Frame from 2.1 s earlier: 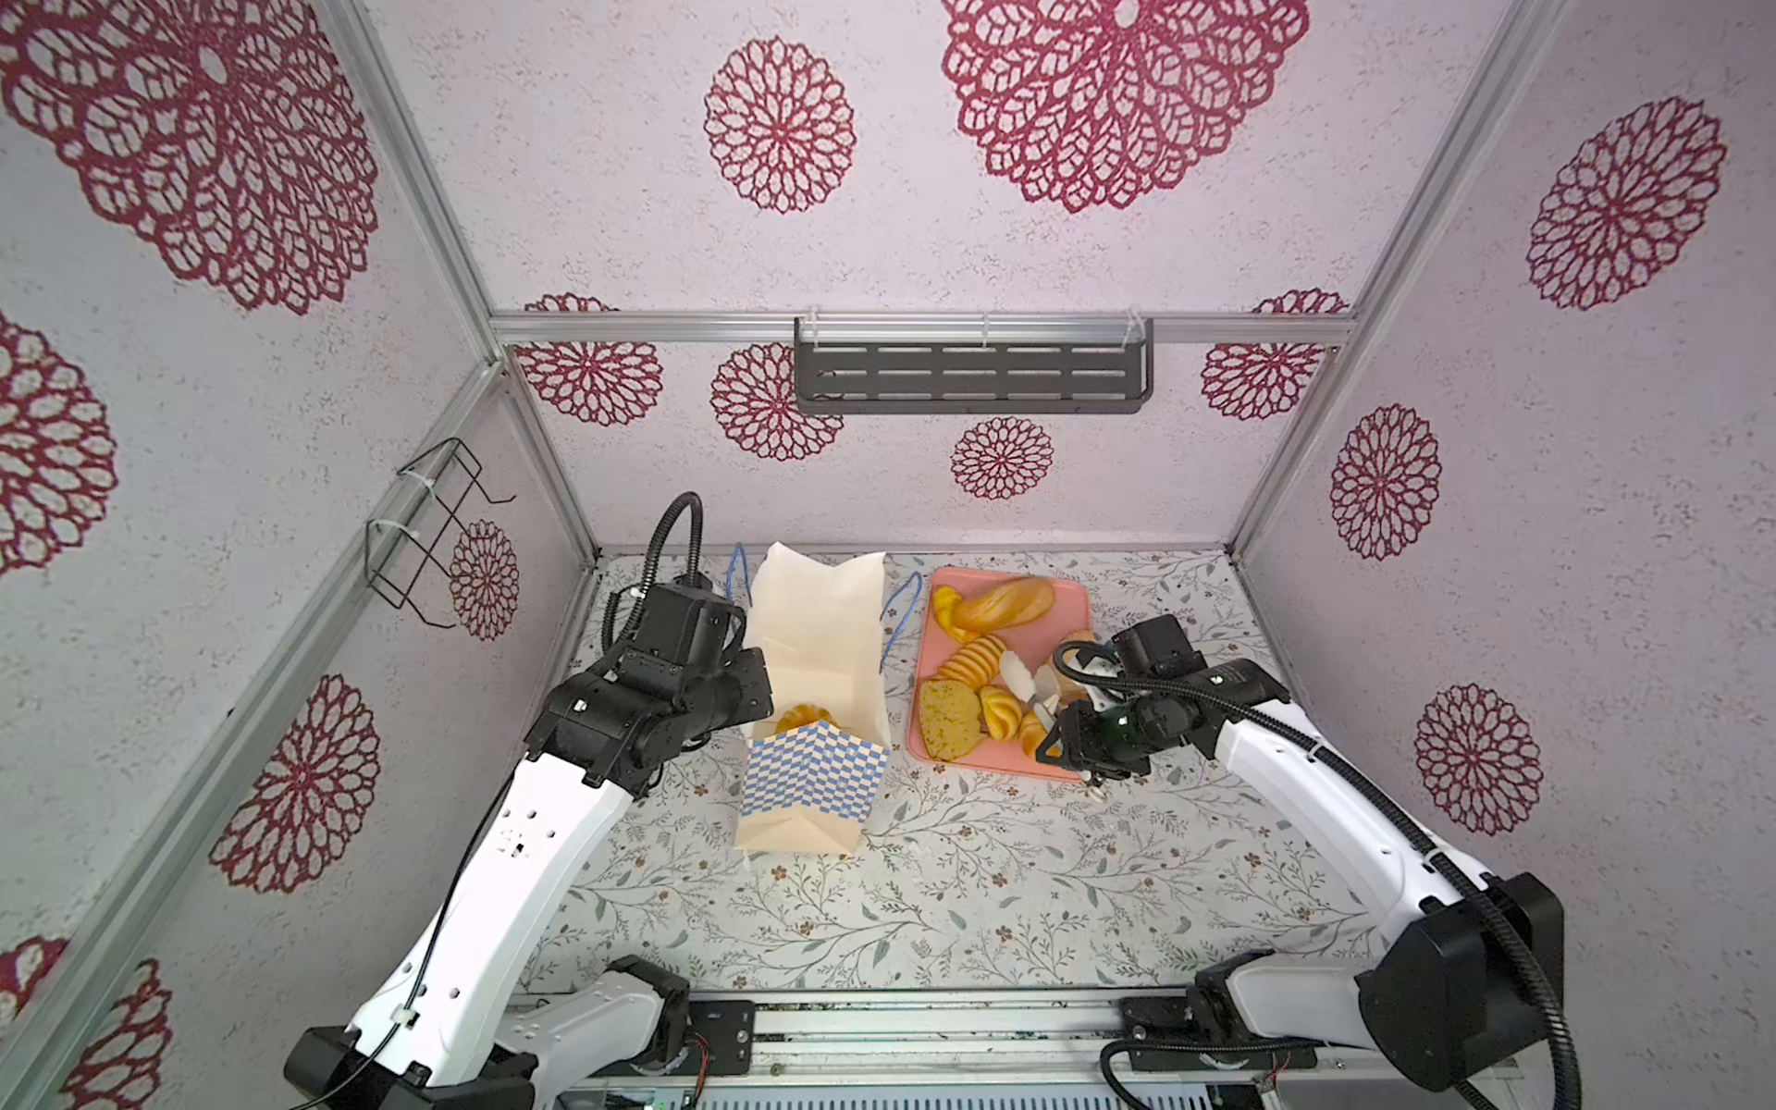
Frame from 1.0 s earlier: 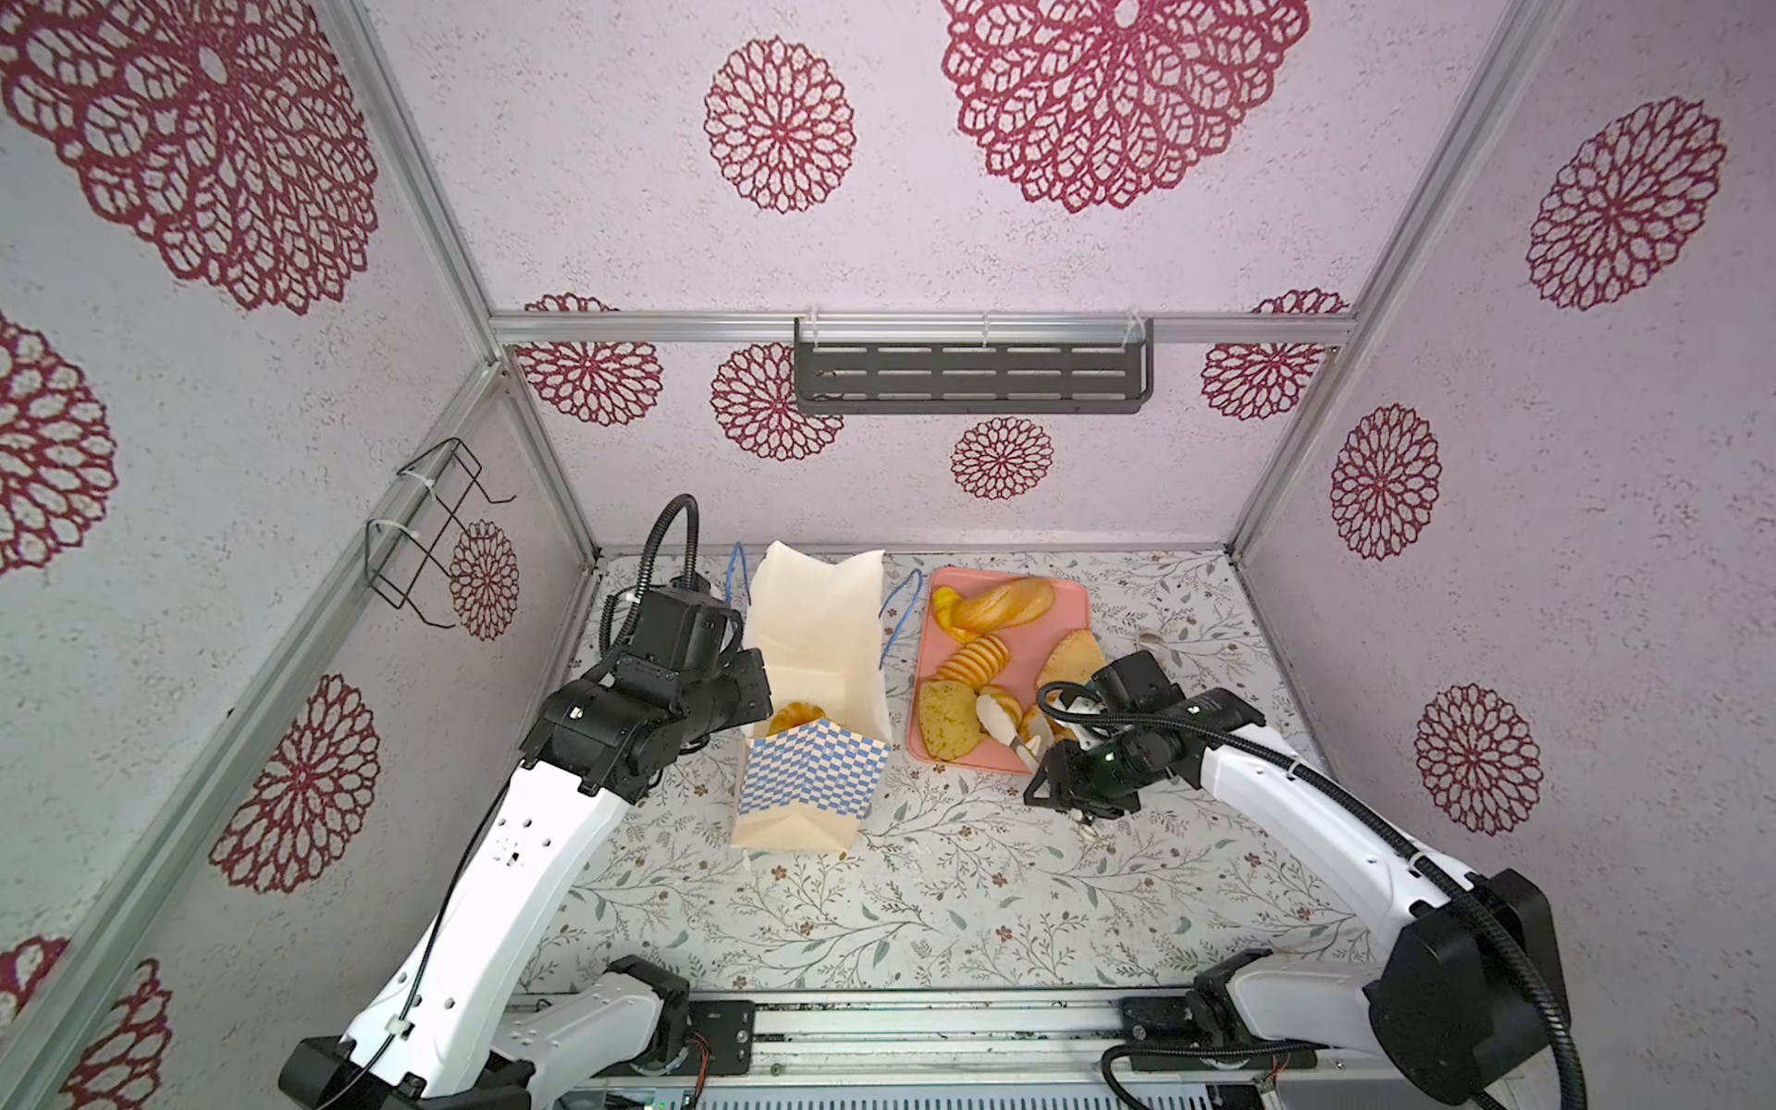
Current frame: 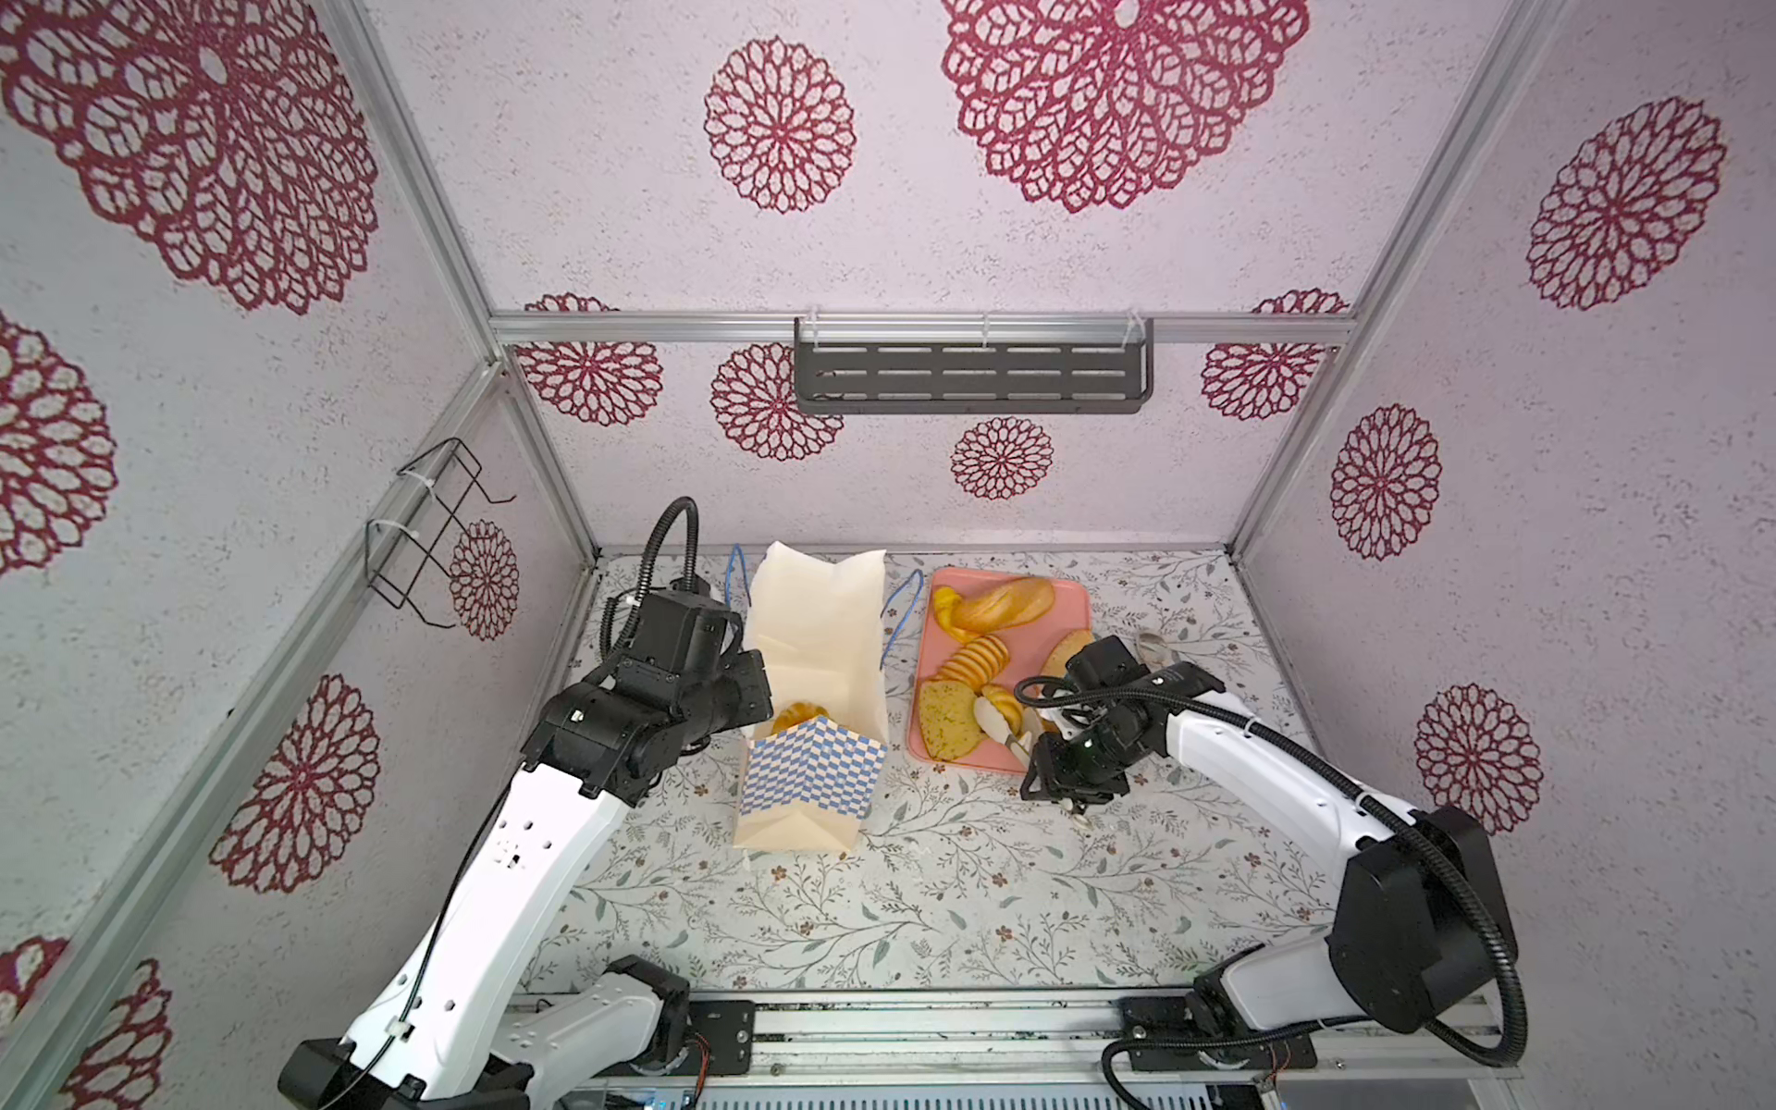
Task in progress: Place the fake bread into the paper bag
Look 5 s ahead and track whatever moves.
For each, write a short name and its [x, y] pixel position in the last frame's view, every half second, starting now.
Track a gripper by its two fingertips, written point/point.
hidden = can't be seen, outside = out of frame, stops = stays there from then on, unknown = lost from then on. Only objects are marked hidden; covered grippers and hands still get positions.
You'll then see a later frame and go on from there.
small golden pastry: [996, 708] [1004, 655] [1011, 602] [938, 598] [846, 606] [841, 643] [841, 654] hidden hidden hidden hidden
white-tipped tongs: [1010, 733] [1024, 693] [1038, 654] [981, 654] [906, 664] [904, 697] [896, 703] [918, 653] [948, 591] [982, 618] [1018, 705]
robot's right gripper: [1023, 795]/[1050, 798] [1029, 790]/[1046, 791] [1038, 741]/[1054, 742] [962, 641]/[975, 639] [908, 734]/[922, 729] [919, 772]/[935, 766] [921, 772]/[939, 766] [919, 771]/[941, 763] [920, 715]/[940, 707] [1060, 638]/[1083, 639] [1022, 766]/[1045, 769]

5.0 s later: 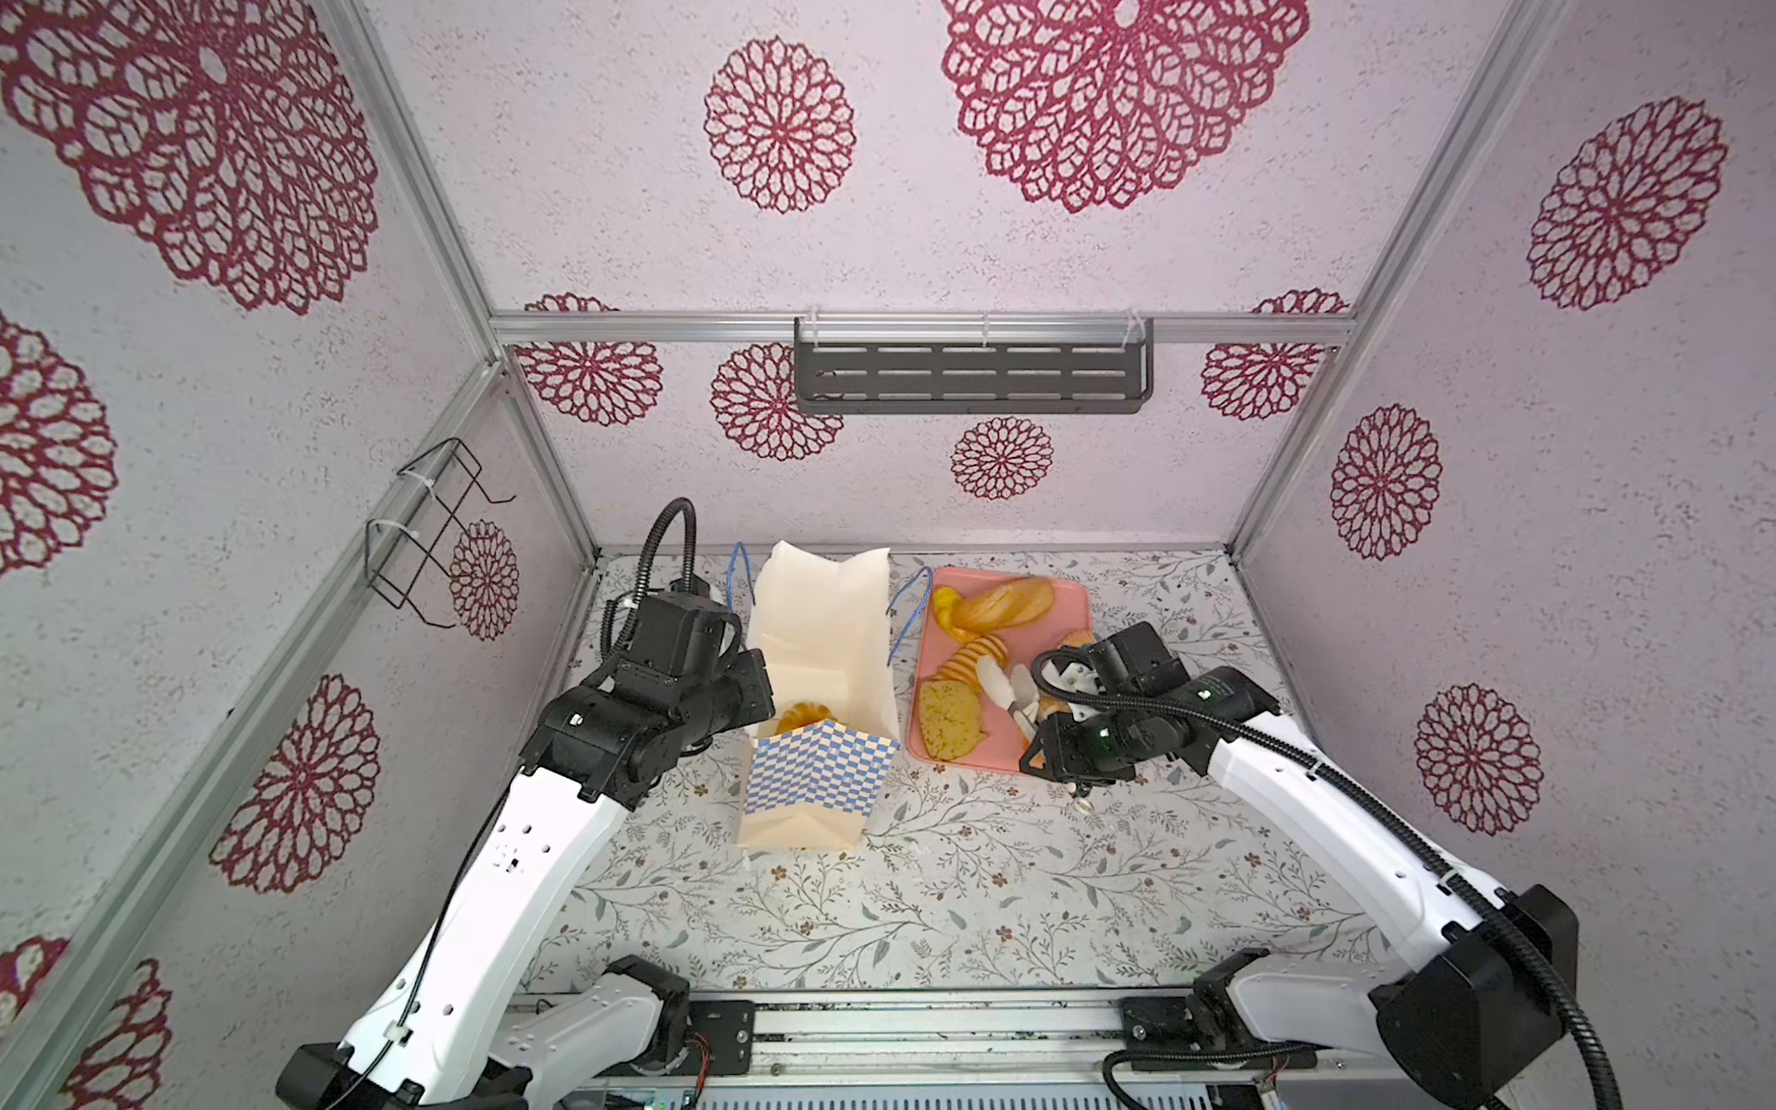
white-tipped tongs: [1018, 705] [993, 730] [989, 731] [985, 732] [985, 733] [993, 727] [1007, 700] [1005, 711] [996, 728] stops
robot's right gripper: [1022, 766]/[1045, 769] [1010, 791]/[1037, 793] [1004, 794]/[1032, 796] [1000, 793]/[1028, 794] [1000, 794]/[1018, 795] [1001, 792]/[1015, 793] [1014, 758]/[1028, 758] [1017, 775]/[1035, 775] [1014, 793]/[1044, 793] [1007, 796]/[1035, 797] [999, 792]/[1022, 794]

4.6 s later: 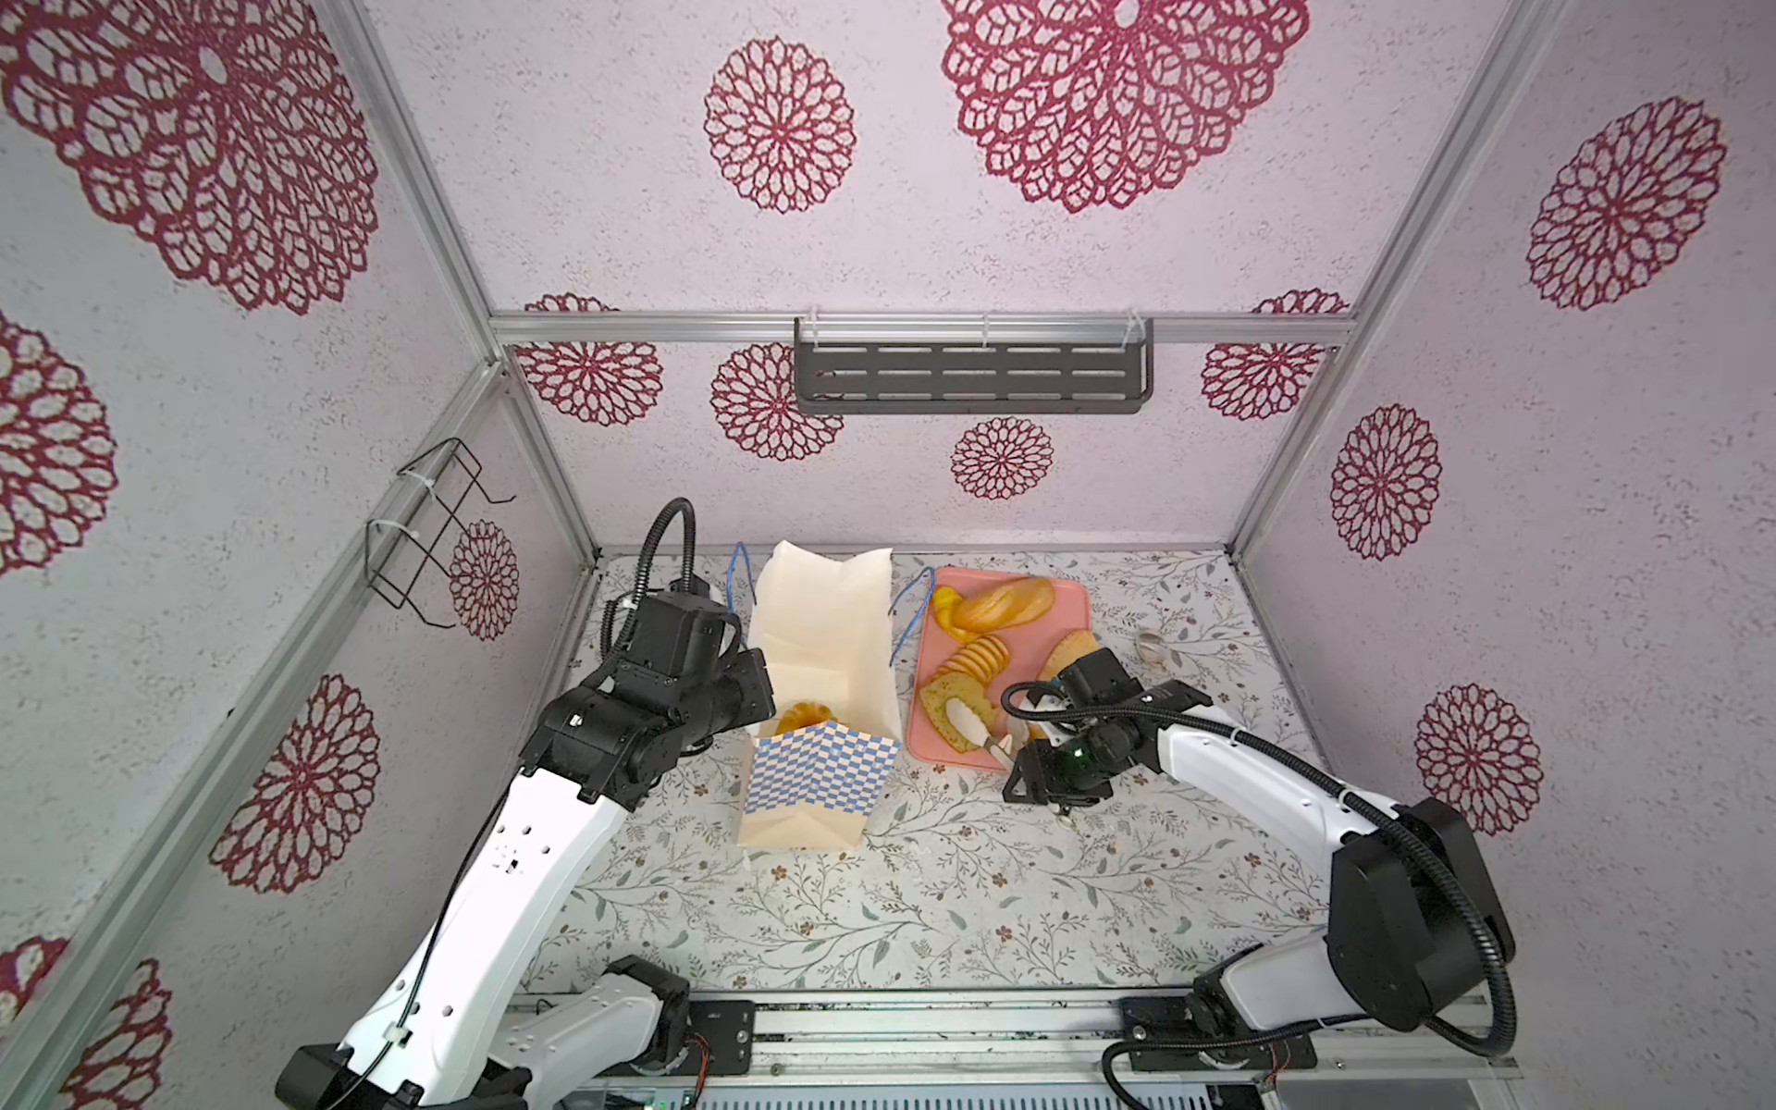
speckled yellow bread slice: [957, 710] [947, 709] [948, 690] [960, 585] [919, 538] [840, 606] [823, 686] [822, 712] stops
white-tipped tongs: [985, 733] [991, 733] [1001, 721] [1018, 643] [988, 608] [922, 661] [912, 682] [916, 662] [993, 582] [1054, 606] [1101, 662]
robot's right gripper: [1006, 796]/[1035, 798] [999, 793]/[1018, 794] [1006, 789]/[1019, 790] [1024, 714]/[1038, 714] [965, 664]/[976, 659] [938, 748]/[951, 742] [937, 756]/[955, 748] [939, 751]/[958, 742] [974, 671]/[992, 664] [1075, 657]/[1092, 659] [1088, 720]/[1104, 726]

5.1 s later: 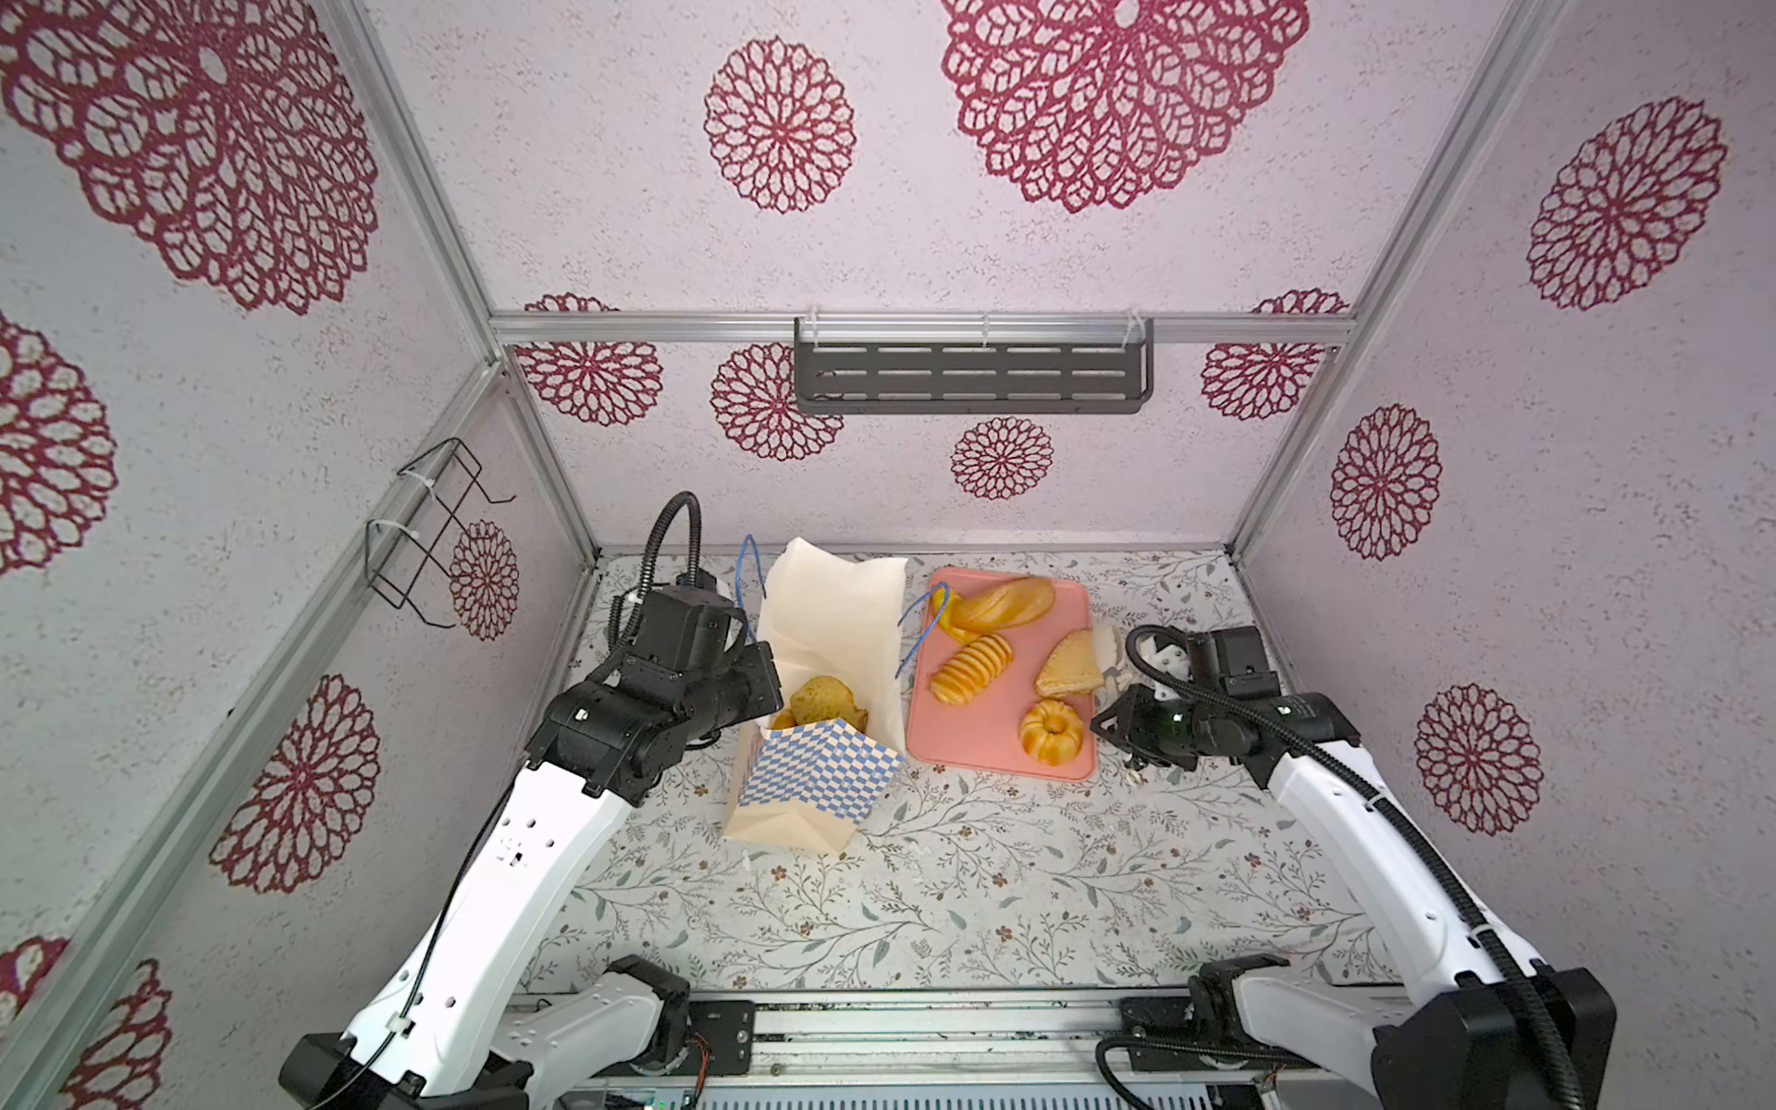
triangular bread: [1068, 663] [1071, 663] [1071, 663] [1069, 663] [1068, 663] [1068, 663] [1066, 659] [1070, 625] [1004, 511] [884, 551] [846, 613]
white-tipped tongs: [1107, 666] [1127, 673] [1127, 682] [1121, 689] [1109, 687] [1104, 677] [1102, 679] [1104, 654] [1053, 562] [946, 602] [908, 649]
robot's right gripper: [1093, 725]/[1108, 732] [1108, 728]/[1121, 740] [1111, 731]/[1125, 748] [1105, 742]/[1120, 761] [1096, 736]/[1111, 755] [1084, 724]/[1097, 740] [1081, 723]/[1090, 734] [1089, 701]/[1098, 711] [1050, 620]/[1060, 624] [946, 668]/[955, 666] [920, 728]/[933, 724]

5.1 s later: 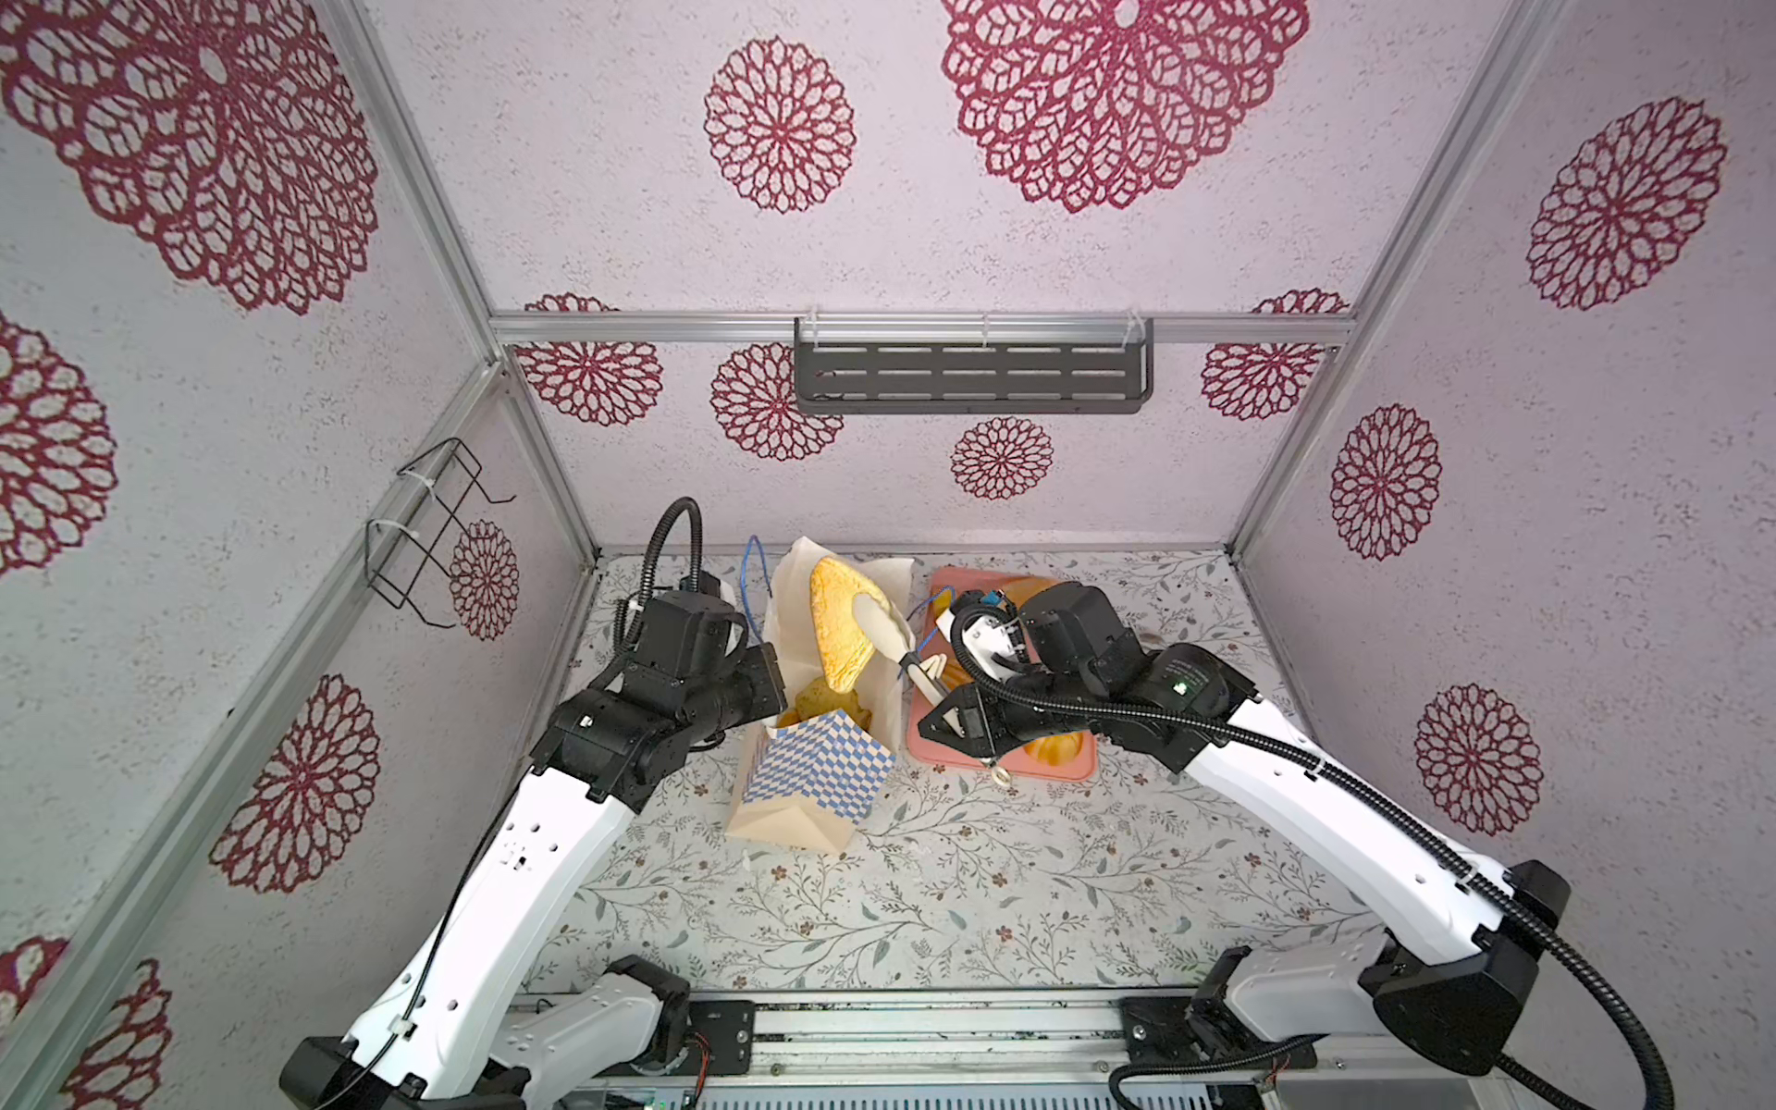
round ridged orange bun: [1052, 733] [1052, 733] [1052, 733] [1052, 733] [1052, 733] [1052, 733] [1052, 733] [1051, 732] [1050, 729] [1052, 718] [1053, 660]
white-tipped tongs: [905, 658] [894, 652] [913, 608] [1024, 547] [1087, 667] [1094, 737] [1079, 751] [1078, 753] [1081, 749] [1086, 739] [1088, 692]
robot's right gripper: [920, 730]/[934, 725] [919, 729]/[940, 721] [926, 688]/[945, 680] [1013, 636]/[1031, 633] [1080, 747]/[1097, 751] [1082, 805]/[1103, 812] [1076, 816]/[1102, 825] [1074, 814]/[1099, 824] [1075, 807]/[1096, 816] [1075, 803]/[1091, 810] [1078, 755]/[1094, 761]

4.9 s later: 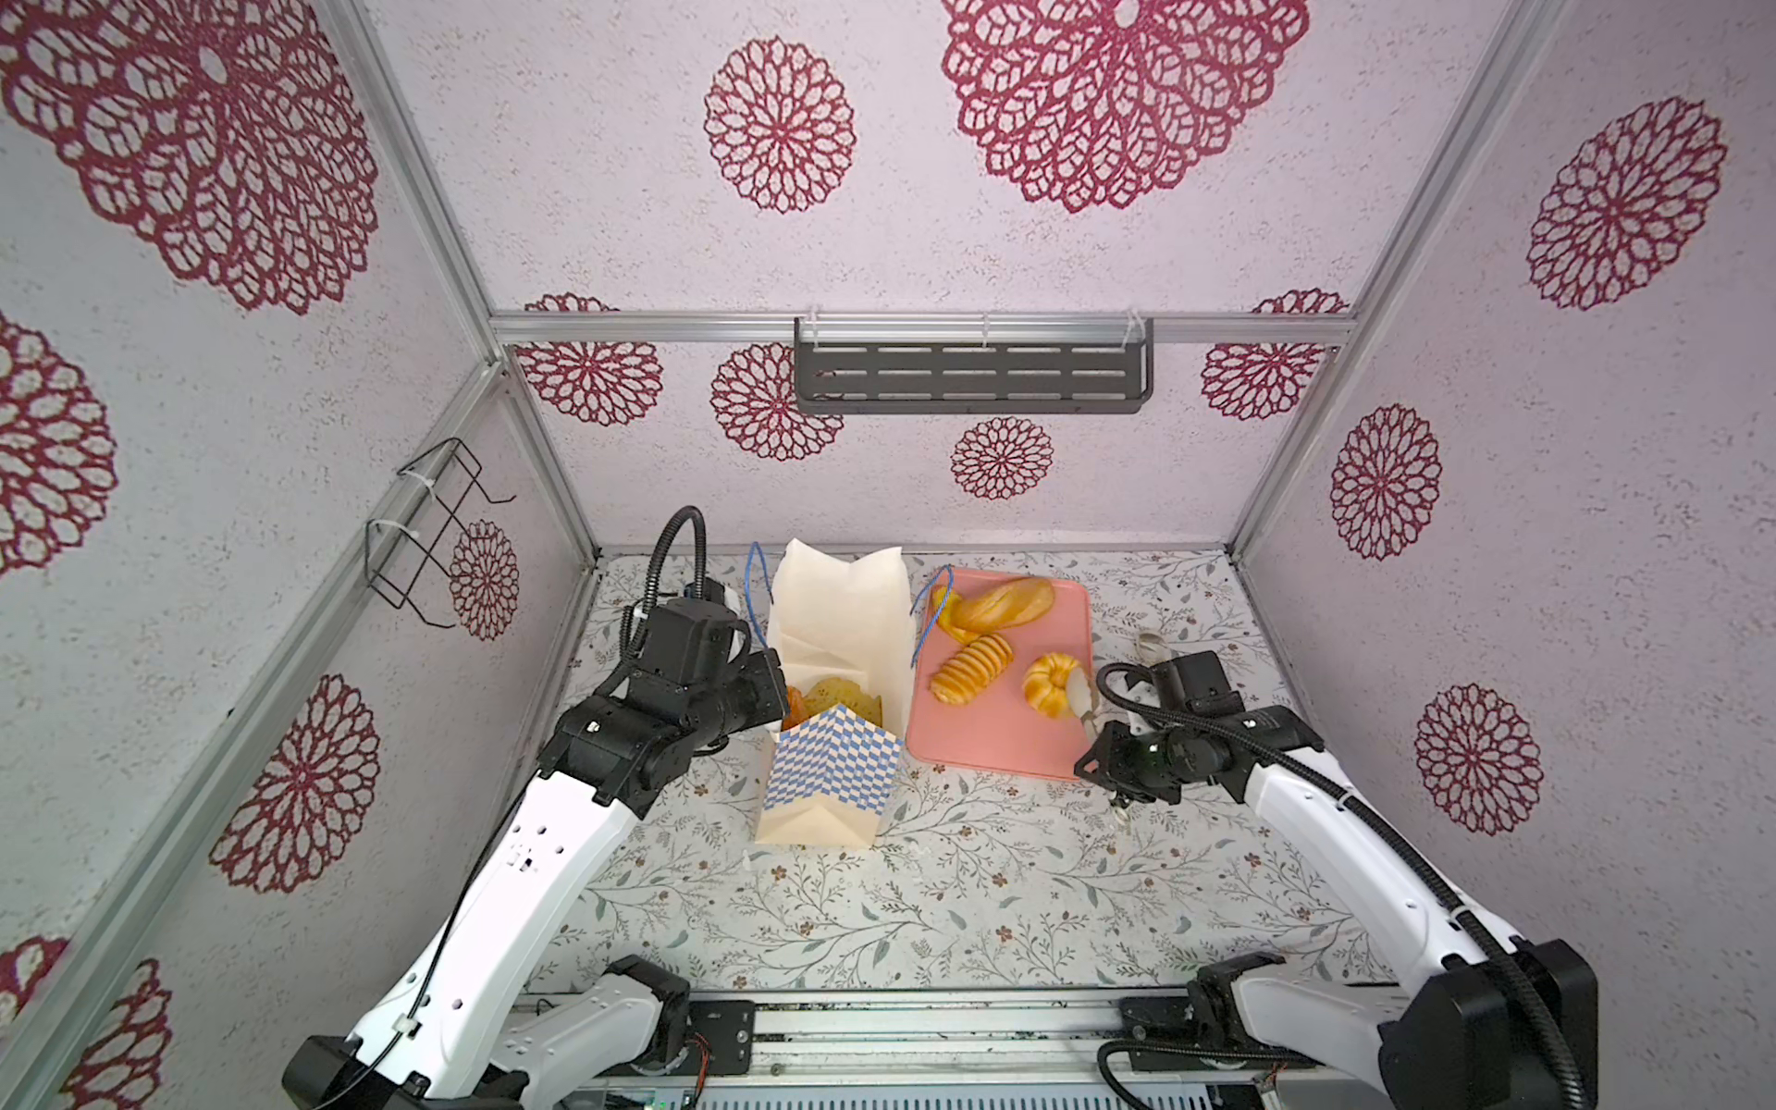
round ridged orange bun: [1055, 685] [1050, 590] [1015, 509] [884, 543] [844, 601] [846, 639] [865, 708] hidden hidden hidden hidden
white-tipped tongs: [1088, 713] [1088, 633] [1064, 568] [955, 601] [917, 648] [910, 678] [902, 680] [899, 633] [956, 566] [1033, 623] [1044, 667]
robot's right gripper: [1077, 770]/[1093, 777] [1082, 697]/[1097, 704] [1045, 642]/[1055, 646] [939, 679]/[949, 677] [920, 727]/[933, 724] [924, 755]/[938, 750] [921, 759]/[942, 752] [911, 722]/[927, 716] [981, 619]/[999, 616] [1089, 643]/[1104, 648] [1029, 723]/[1042, 731]

